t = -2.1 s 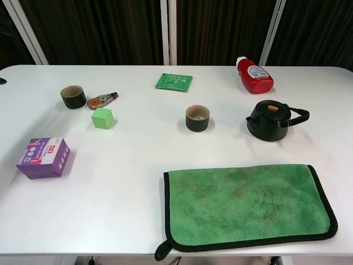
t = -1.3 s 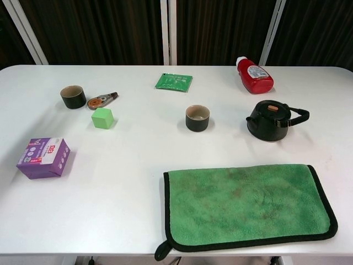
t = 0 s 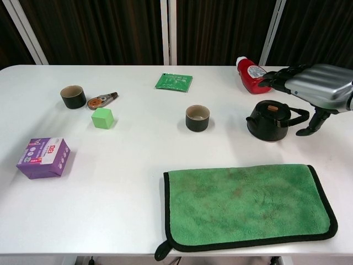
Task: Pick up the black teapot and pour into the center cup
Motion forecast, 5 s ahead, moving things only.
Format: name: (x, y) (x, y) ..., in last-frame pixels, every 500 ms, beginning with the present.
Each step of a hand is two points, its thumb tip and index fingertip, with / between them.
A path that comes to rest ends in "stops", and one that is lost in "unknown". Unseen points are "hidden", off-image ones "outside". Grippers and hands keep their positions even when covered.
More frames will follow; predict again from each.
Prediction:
black teapot: (271, 120) (268, 118) (267, 116) stops
right robot hand: (297, 134)/(259, 84) (284, 120)/(249, 75) (277, 102)/(243, 57) (271, 91)/(237, 51) (272, 92)/(237, 52) (277, 91)/(249, 59) (260, 87)/(256, 69) (257, 93)/(256, 83) (258, 94)/(259, 89) (259, 97)/(264, 92) (259, 101)/(265, 95)

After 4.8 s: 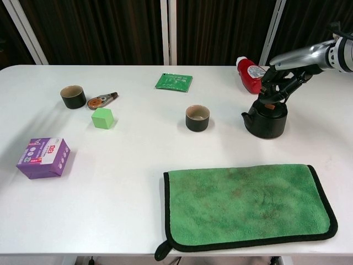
black teapot: (267, 114) (267, 114) (267, 114) (267, 114) (267, 114) (267, 114) (268, 113) (269, 112) (268, 107) (257, 94) (244, 85)
right robot hand: (259, 100)/(265, 94) (259, 103)/(266, 96) (256, 101)/(268, 96) (255, 101)/(269, 96) (253, 99)/(269, 95) (253, 96)/(269, 93) (256, 94)/(269, 92) (259, 93)/(269, 90) (257, 87)/(267, 85) (246, 73)/(256, 70) (230, 65)/(242, 62)

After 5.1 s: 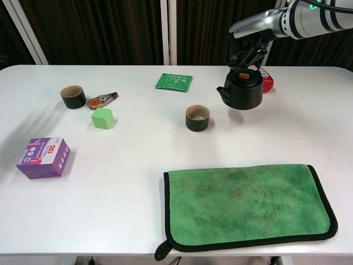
black teapot: (242, 84) (233, 87) (226, 84) (220, 84) (219, 83) (219, 81) (220, 80) (221, 80) (215, 81) (209, 78) (224, 78)
right robot hand: (227, 65)/(239, 61) (217, 70)/(228, 64) (208, 71)/(219, 64) (201, 73)/(212, 65) (199, 74)/(209, 66) (199, 75)/(208, 67) (199, 75)/(208, 66) (200, 75)/(209, 66) (194, 73)/(205, 65) (191, 63)/(203, 57) (211, 56)/(223, 54)

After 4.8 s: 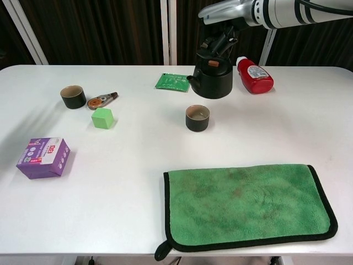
black teapot: (212, 72) (243, 86) (258, 98) (264, 107) (265, 111) stops
right robot hand: (197, 52)/(208, 49) (233, 63)/(244, 60) (248, 78)/(259, 75) (255, 87)/(265, 84) (256, 92)/(265, 89) (258, 102)/(263, 91) (258, 110)/(261, 92) (254, 108)/(258, 91) (255, 106)/(257, 91) (285, 87)/(281, 49) (314, 68)/(304, 7)

